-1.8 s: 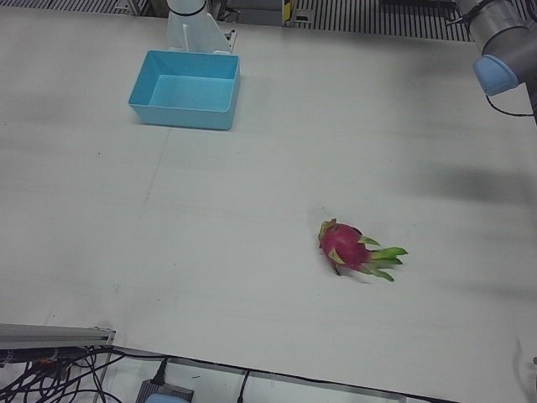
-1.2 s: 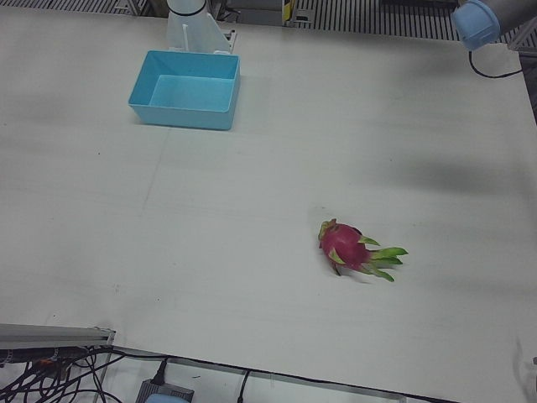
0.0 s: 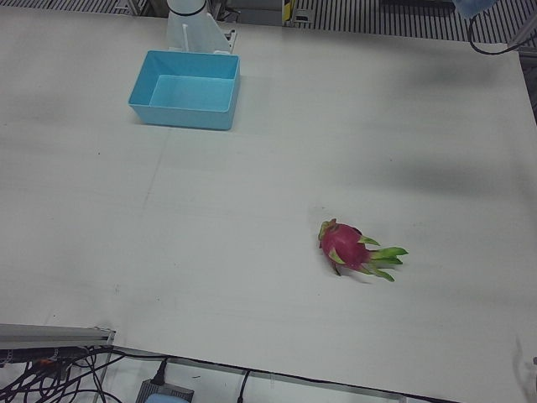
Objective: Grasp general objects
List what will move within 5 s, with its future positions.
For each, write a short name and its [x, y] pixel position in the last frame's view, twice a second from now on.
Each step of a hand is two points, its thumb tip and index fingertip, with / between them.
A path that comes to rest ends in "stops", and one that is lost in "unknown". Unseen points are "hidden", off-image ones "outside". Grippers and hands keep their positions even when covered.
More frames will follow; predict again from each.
white five-fingered robot hand: outside outside outside [469, 49]/[535, 67] [432, 77]/[478, 82] [420, 99]/[402, 138] [401, 122]/[338, 183] [362, 148]/[299, 200] [329, 173]/[266, 218] [319, 196]/[261, 242] [323, 207]/[270, 252]

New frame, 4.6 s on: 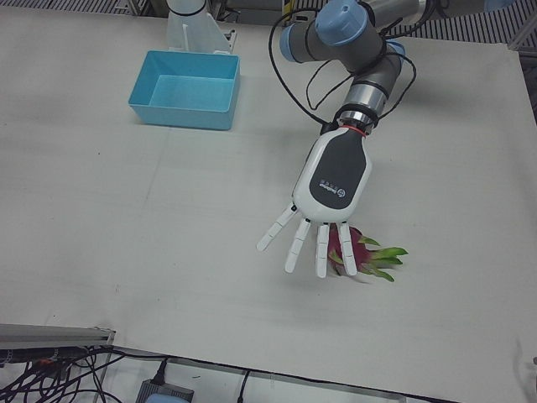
pink dragon fruit with green leaves: [356, 250] [356, 250] [356, 250] [356, 250] [356, 250] [356, 250] [357, 250] [357, 250] [356, 237] [354, 218] [342, 194]
white five-fingered robot hand: [316, 201]/[260, 248] [325, 209]/[273, 253] [334, 217]/[286, 259] [343, 222]/[297, 265] [350, 223]/[304, 272] [352, 223]/[312, 275] [347, 222]/[321, 273] [342, 220]/[330, 271] [333, 204]/[333, 259] [320, 178]/[333, 241] [306, 148]/[322, 216]

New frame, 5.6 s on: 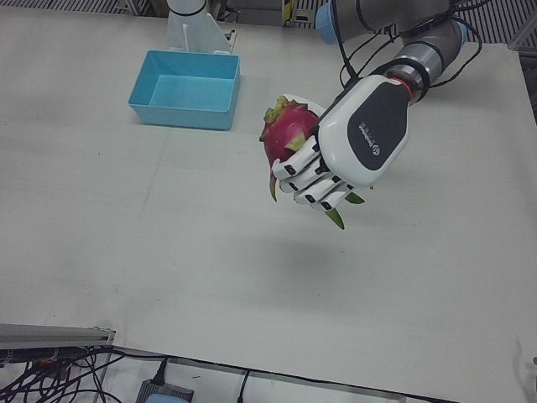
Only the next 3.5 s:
pink dragon fruit with green leaves: [302, 153] [267, 125] [233, 97] [198, 69] [183, 59] [178, 52] [176, 47] [174, 42]
white five-fingered robot hand: [284, 97]/[275, 167] [250, 73]/[235, 133] [215, 49]/[195, 98] [181, 25]/[154, 64] [168, 19]/[139, 52] [165, 16]/[135, 45] [166, 14]/[136, 39] [167, 11]/[136, 34]

